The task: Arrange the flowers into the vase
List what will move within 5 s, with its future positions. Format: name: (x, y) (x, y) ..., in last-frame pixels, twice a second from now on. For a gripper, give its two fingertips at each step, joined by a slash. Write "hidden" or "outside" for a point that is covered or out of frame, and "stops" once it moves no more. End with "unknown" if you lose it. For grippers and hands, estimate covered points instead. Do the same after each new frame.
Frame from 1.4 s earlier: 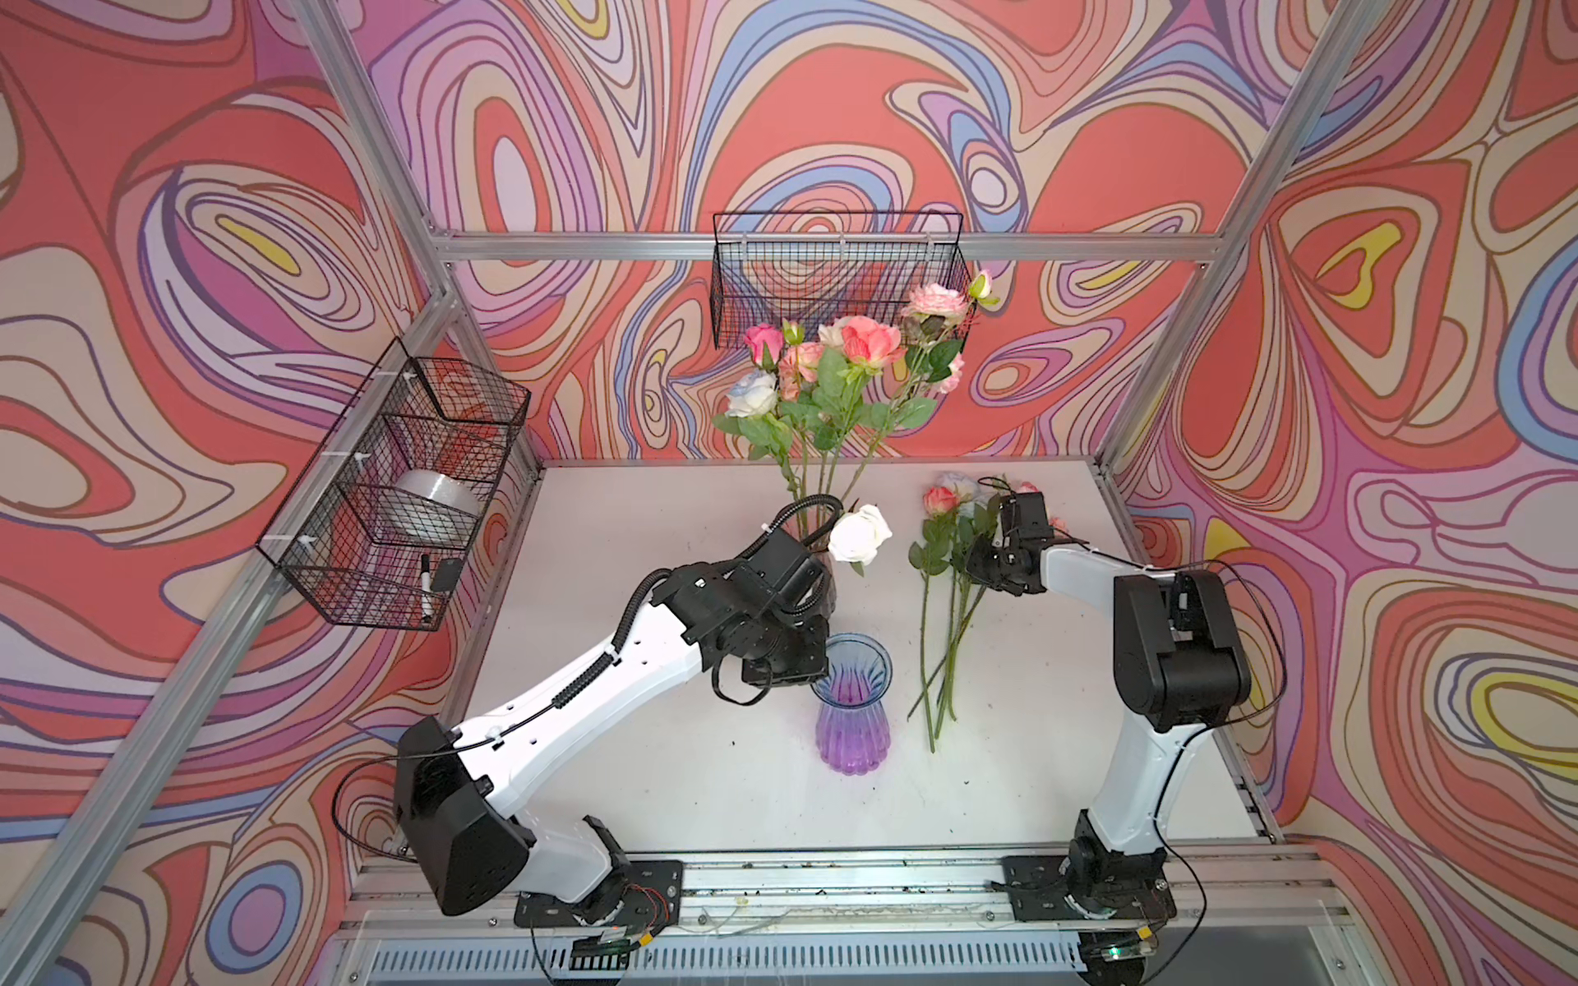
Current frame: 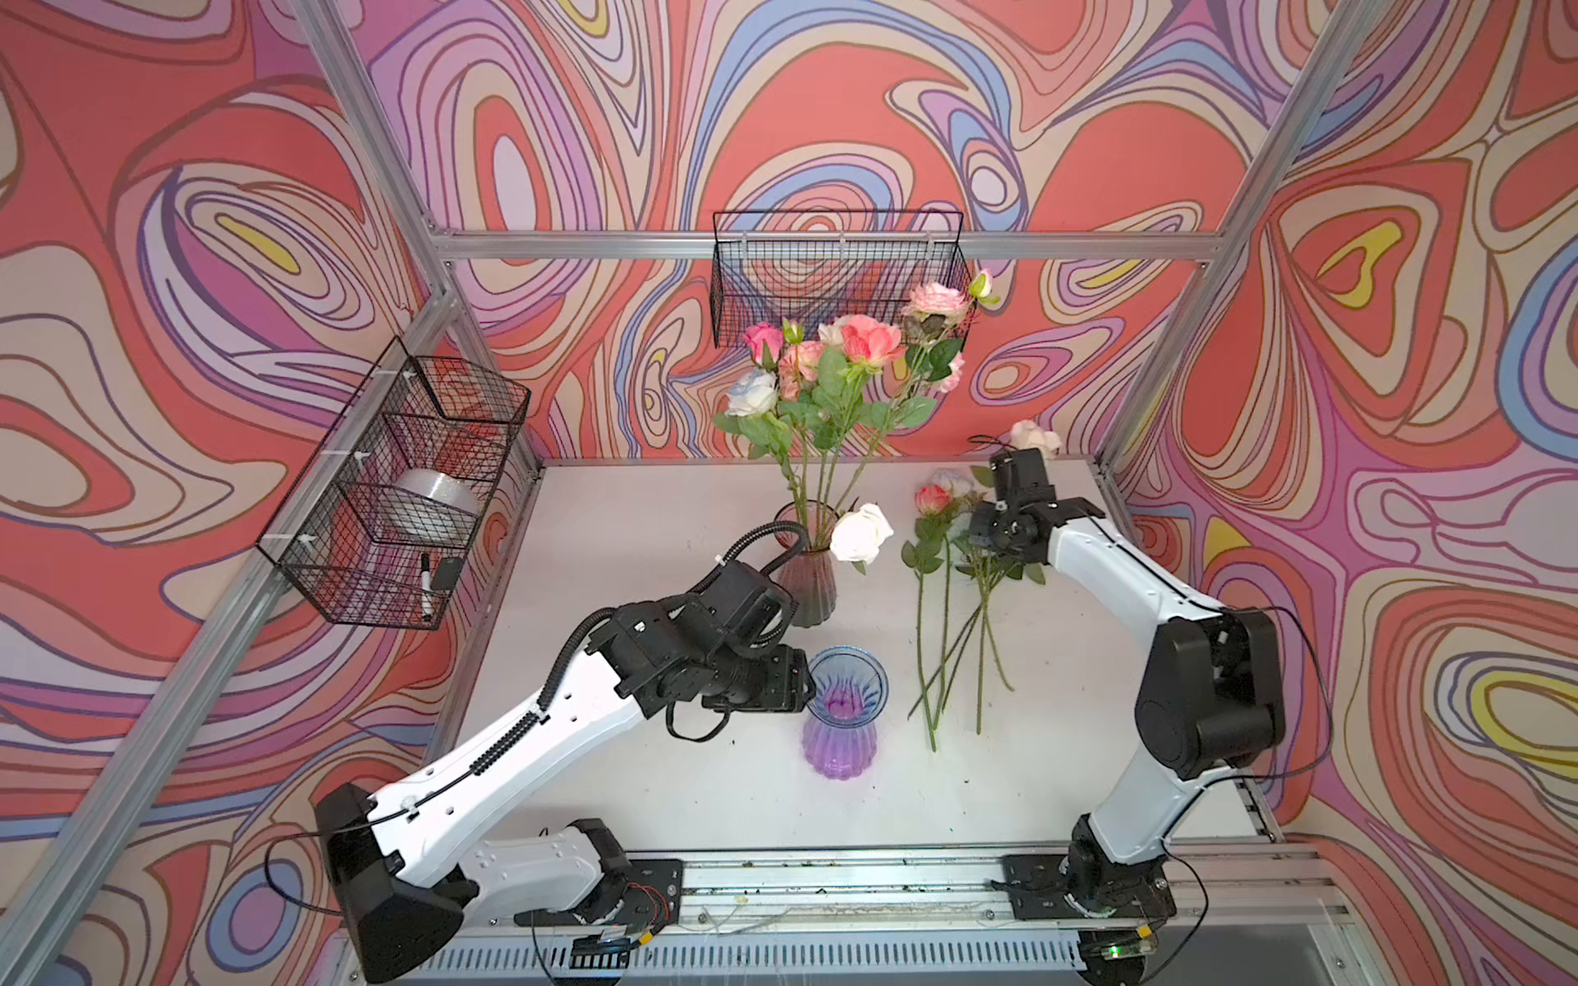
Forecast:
purple and blue glass vase: (843, 712) (842, 715) (841, 718) (841, 720) (841, 720) (857, 716) (870, 713) (883, 710) stops
cream rose: (1006, 532) (1020, 525) (1034, 517) (1086, 480) (1107, 440) (1077, 432) (1020, 479) (957, 538) (926, 548) stops
robot's left gripper: (766, 693)/(812, 693) (763, 699)/(815, 700) (750, 695)/(807, 700) (719, 711)/(771, 716) (747, 751)/(789, 748) (779, 738)/(819, 734) (804, 720)/(843, 716) (806, 703)/(850, 701) (770, 685)/(816, 681) (713, 668)/(762, 659) (686, 678)/(735, 665)
robot's right gripper: (992, 533)/(992, 533) (987, 590)/(987, 590) (1006, 557)/(1006, 557) (1036, 488)/(1036, 488) (1059, 448)/(1059, 448) (1027, 441)/(1027, 441) (981, 480)/(981, 480) (927, 548)/(928, 548) (928, 581)/(934, 580) (969, 572)/(980, 574) (995, 552)/(1003, 557)

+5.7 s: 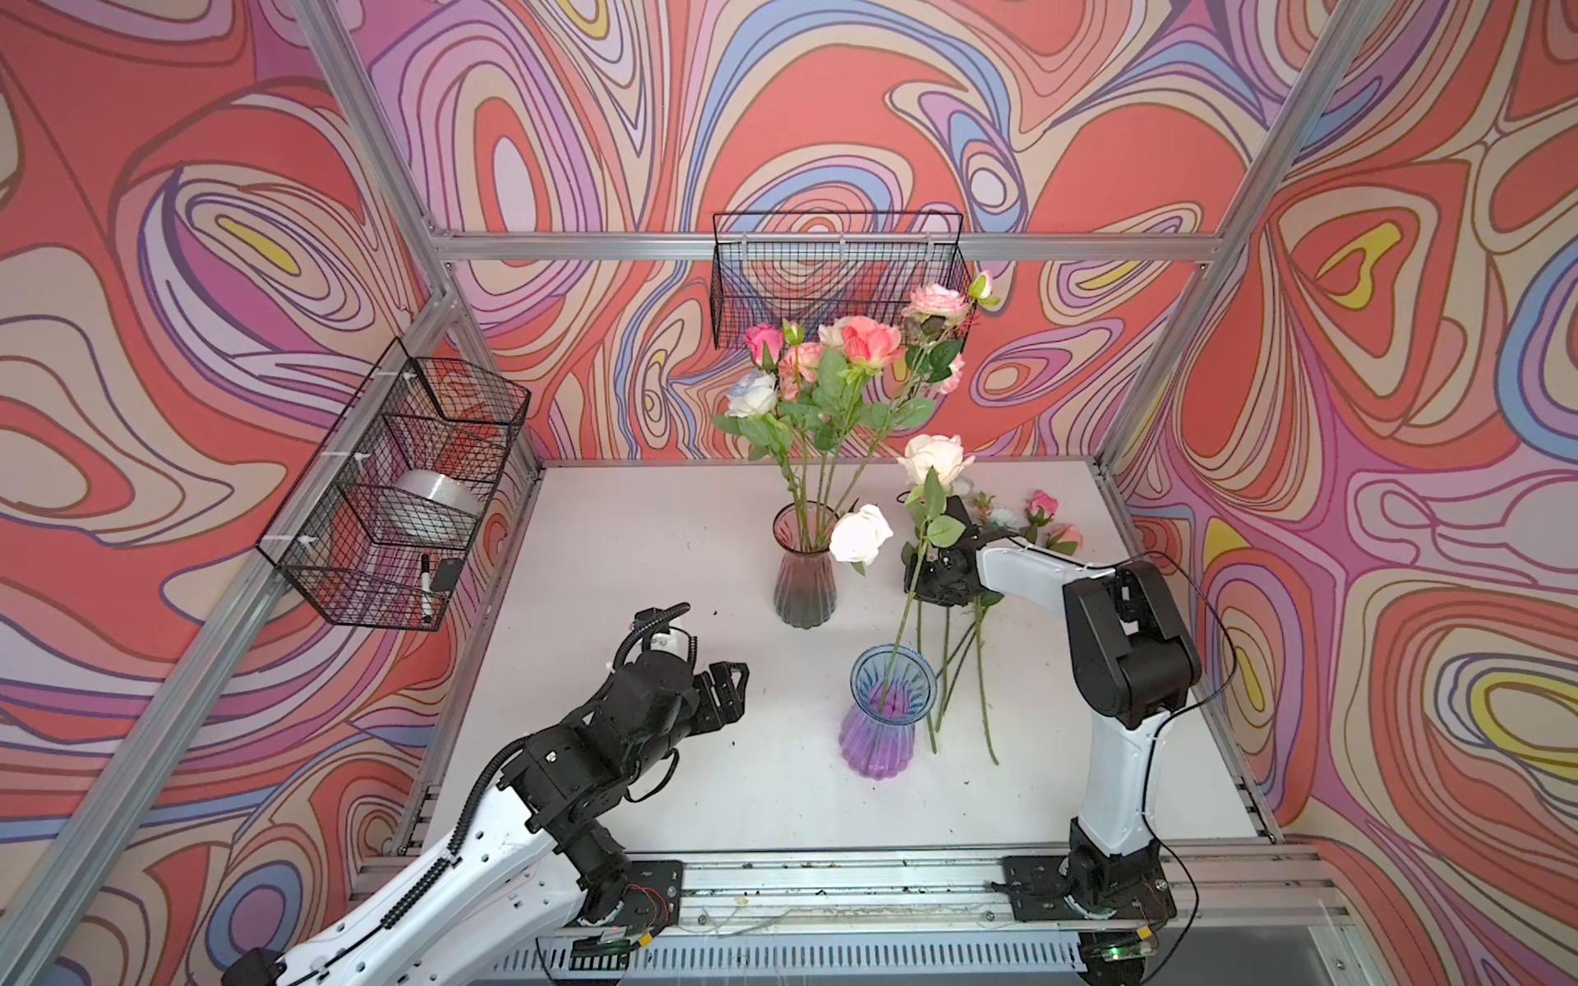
coral rose: (927, 579) (937, 556) (954, 539) (1002, 539) (1046, 501) (1095, 420) (1028, 435) (992, 476) (971, 515) (953, 547) (949, 547)
robot's left gripper: (695, 681)/(745, 669) (692, 683)/(741, 671) (690, 681)/(739, 668) (726, 682)/(767, 676) (751, 667)/(786, 661) (759, 667)/(792, 660) (758, 665)/(790, 659) (757, 664)/(790, 658) (755, 665)/(788, 659) (756, 666)/(789, 660) (734, 666)/(770, 654)
robot's right gripper: (912, 589)/(923, 592) (920, 580)/(920, 580) (945, 537)/(945, 537) (993, 557)/(993, 557) (1027, 533)/(1027, 533) (1062, 438)/(1062, 438) (991, 464)/(991, 464) (939, 529)/(942, 528) (942, 561)/(948, 559) (957, 601)/(975, 599) (970, 608)/(985, 610)

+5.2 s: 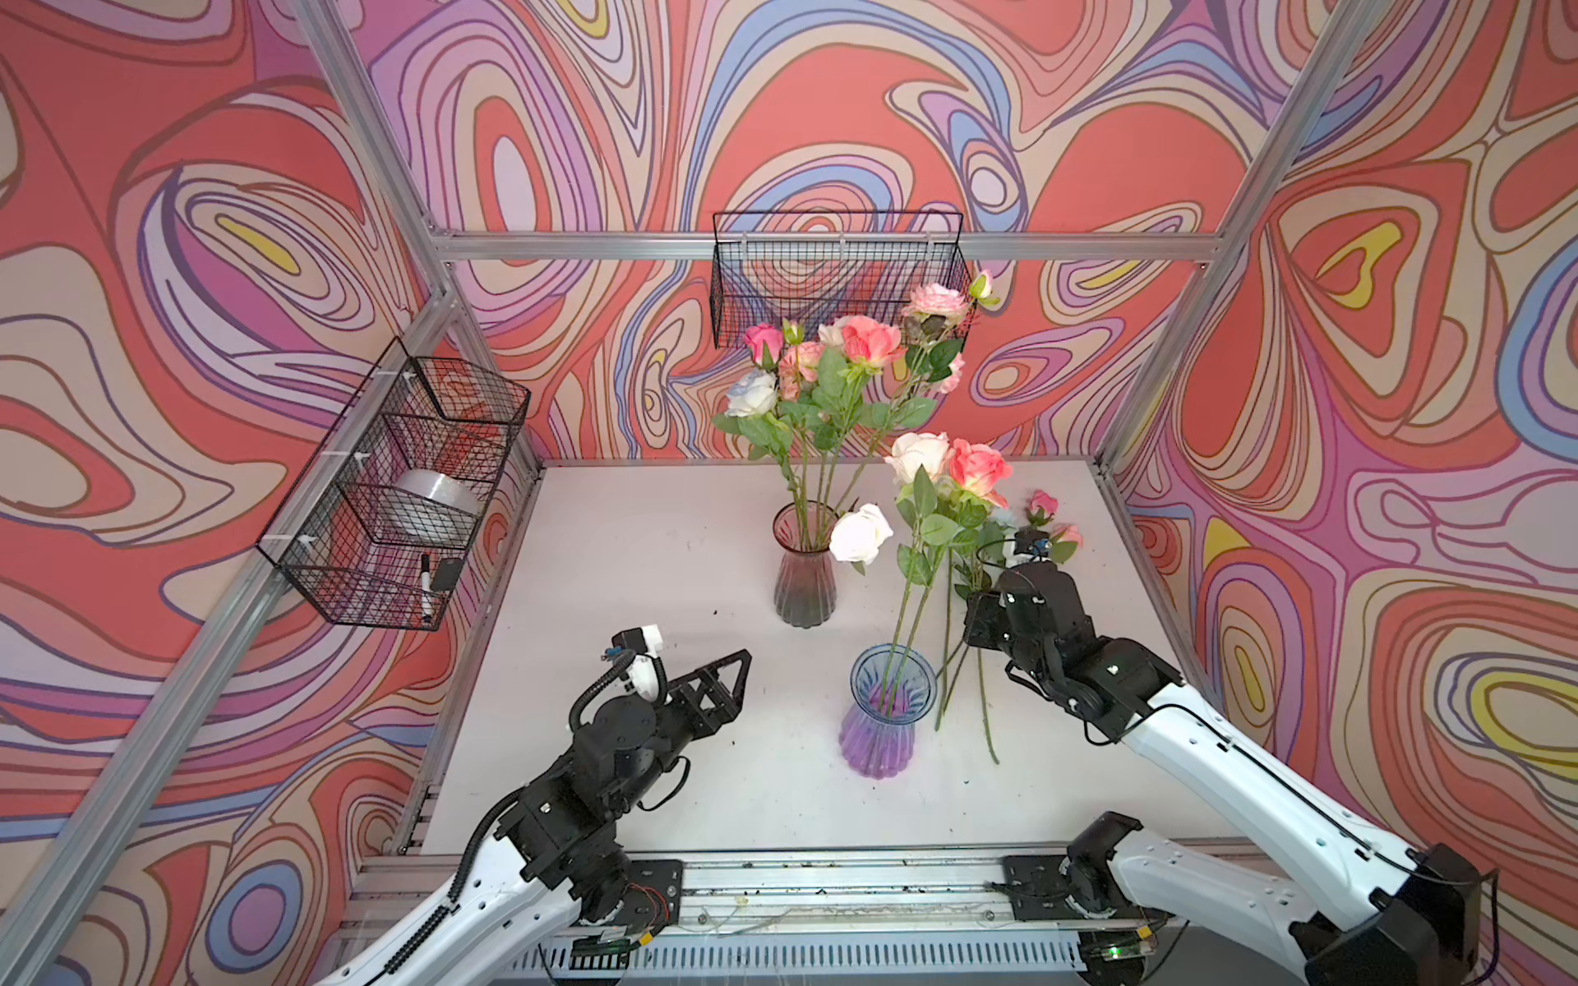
pale blue rose: (949, 572) (949, 572) (949, 572) (949, 572) (961, 534) (997, 511) (1040, 488) (1088, 434) (1107, 375) (1021, 387) (958, 429)
robot's left gripper: (710, 670)/(747, 655) (683, 685)/(719, 665) (681, 690)/(718, 669) (675, 690)/(711, 669) (672, 693)/(710, 671) (674, 683)/(713, 663) (707, 668)/(746, 654) (743, 625)/(779, 622) (756, 622)/(791, 621) (751, 626)/(785, 626) (745, 633)/(780, 633)
robot's right gripper: (970, 596)/(984, 598) (969, 591)/(984, 596) (939, 596)/(952, 600) (945, 599)/(945, 599) (952, 560)/(952, 560) (995, 565)/(995, 565) (1015, 559)/(1015, 559) (1042, 527)/(1042, 527) (1043, 478)/(1043, 478) (953, 497)/(953, 497) (937, 524)/(937, 524)

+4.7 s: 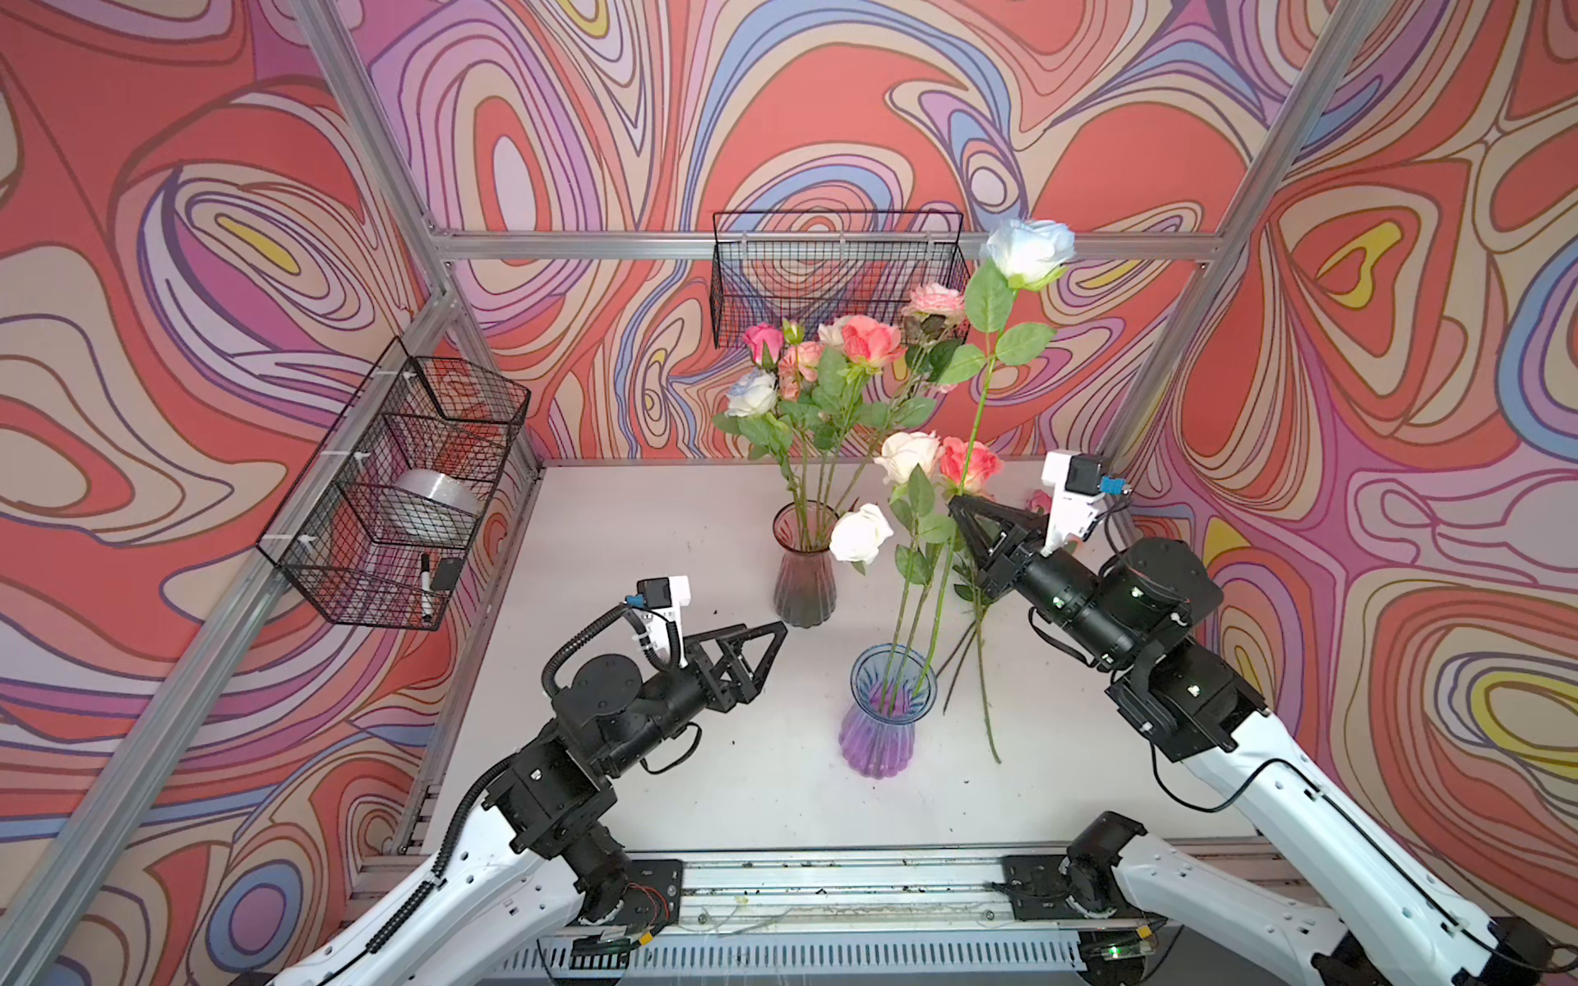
pale blue rose: (984, 399) (945, 458) (926, 538) stops
turquoise multi-bloom flower stem: (984, 577) (984, 577) (984, 577) (984, 577) (984, 577) (984, 577) (984, 577) (983, 577) (978, 571) (996, 542) (1036, 500)
robot's left gripper: (748, 628)/(782, 628) (746, 635)/(781, 634) (748, 646)/(784, 643) (751, 646)/(786, 641) (753, 647)/(787, 643) (739, 661)/(774, 653) (693, 680)/(736, 667) (679, 678)/(723, 666) (680, 679)/(726, 667) (684, 674)/(730, 662) (704, 648)/(747, 634)
robot's right gripper: (953, 500)/(953, 500) (926, 547)/(926, 547) (920, 576)/(928, 572) (935, 589)/(942, 585) (972, 592)/(979, 592) (1013, 576)/(1022, 581) (981, 571)/(987, 574) (973, 588)/(979, 590) (970, 594)/(970, 594) (988, 546)/(988, 546) (1019, 542)/(1019, 542)

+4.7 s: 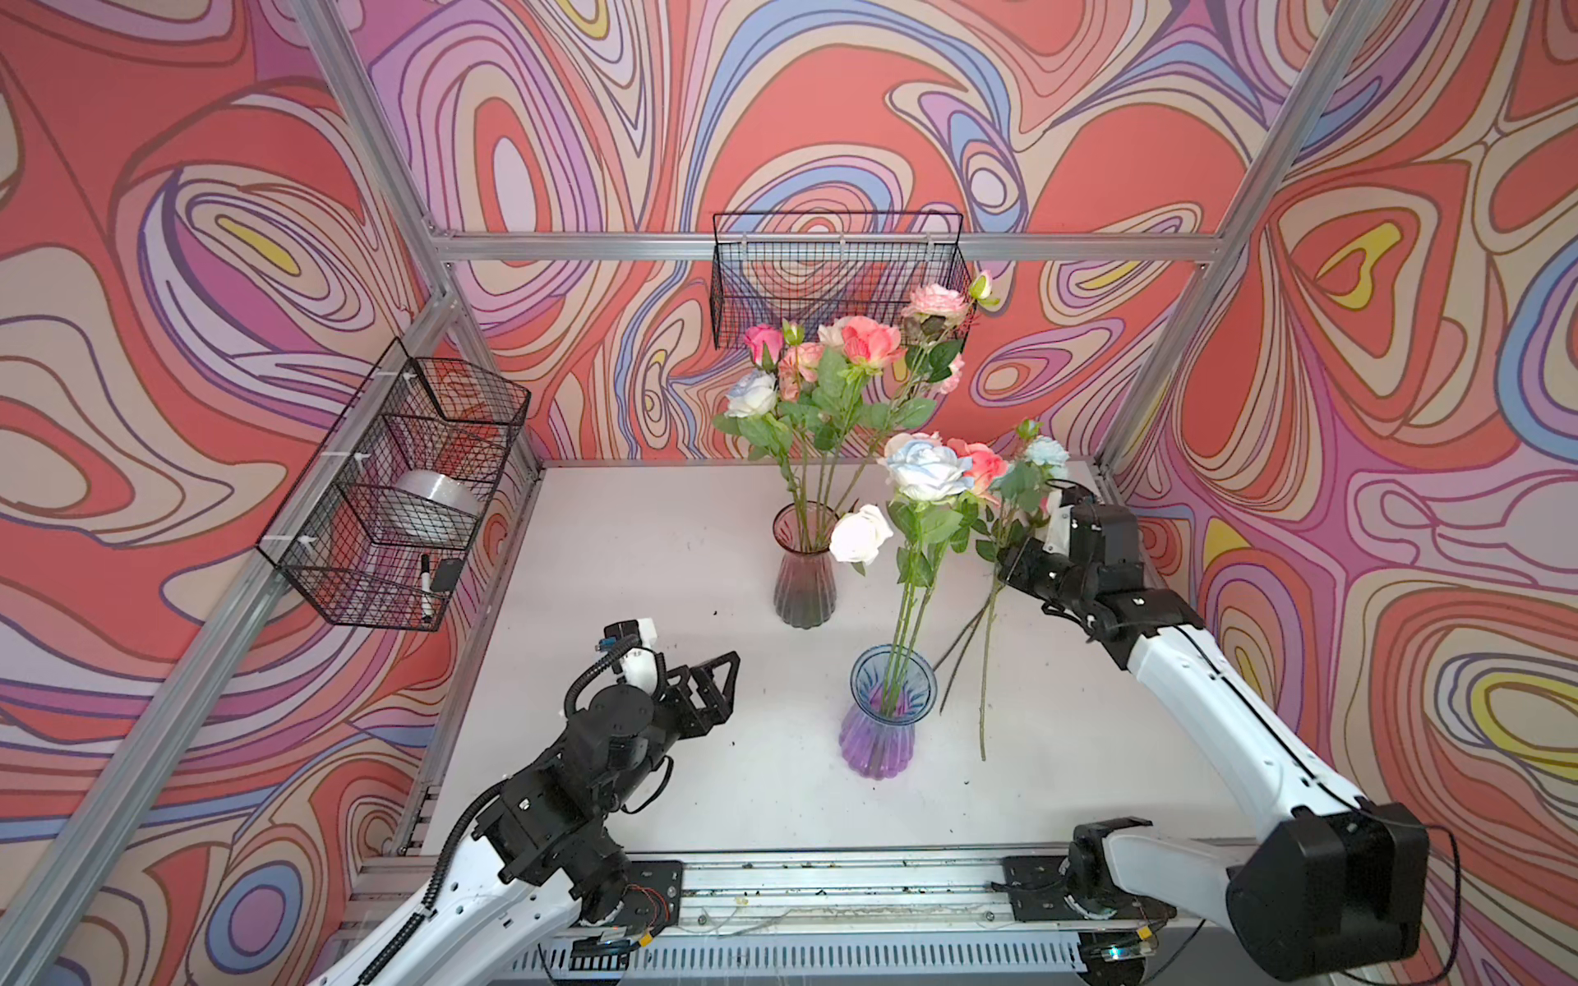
turquoise multi-bloom flower stem: (1008, 525) (1055, 484) (1091, 445) (1083, 413) (1067, 401) (1015, 470) (964, 535) (938, 567) stops
robot's left gripper: (691, 667)/(735, 656) (711, 634)/(752, 618) (711, 628)/(749, 610) (753, 615)/(788, 604) (755, 615)/(788, 606) (750, 628)/(783, 619) (748, 638)/(782, 628) (755, 649)/(787, 637) (753, 658)/(784, 646) (746, 663)/(776, 652) (720, 684)/(751, 672)
robot's right gripper: (1001, 552)/(1001, 552) (1026, 536)/(1026, 536) (1067, 493)/(1067, 493) (1090, 449)/(1090, 449) (990, 475)/(990, 475) (959, 492)/(959, 492) (944, 560)/(950, 555) (930, 606)/(939, 599) (948, 646)/(966, 637) (967, 648)/(993, 651) (993, 651)/(1004, 656)

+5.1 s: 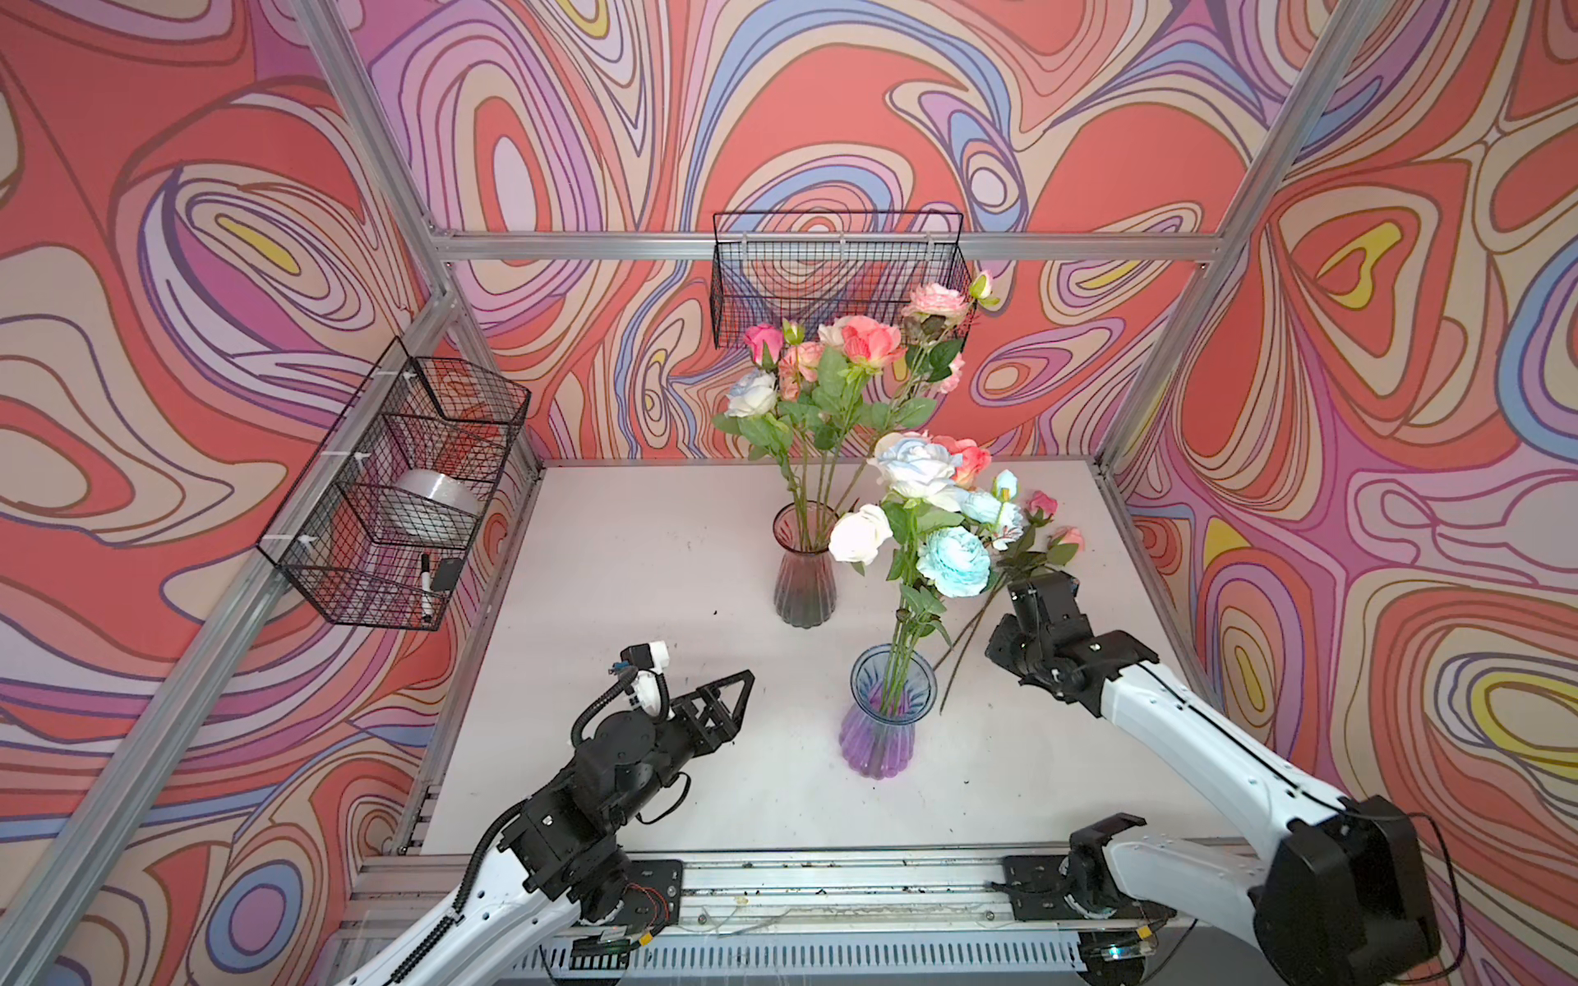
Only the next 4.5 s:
pink rosebud: (999, 572) (999, 572) (1000, 573) (1007, 570) (1049, 519) (1112, 439) (1165, 366) (1178, 349) (1164, 362) (1157, 374)
robot's left gripper: (719, 688)/(750, 676) (718, 702)/(750, 688) (720, 706)/(752, 691) (723, 704)/(756, 689) (722, 678)/(756, 668) (738, 631)/(772, 645) (840, 616)/(868, 646) (949, 600)/(986, 640) (1023, 562)/(1063, 595) (1045, 562)/(1068, 581)
robot's right gripper: (1002, 643)/(1013, 649) (982, 585)/(987, 588) (983, 612)/(988, 614) (989, 617)/(989, 617) (1003, 578)/(1003, 578) (1056, 522)/(1056, 522) (1078, 493)/(1078, 493) (1073, 517)/(1073, 517) (1063, 527)/(1063, 527) (1065, 538)/(1065, 538)

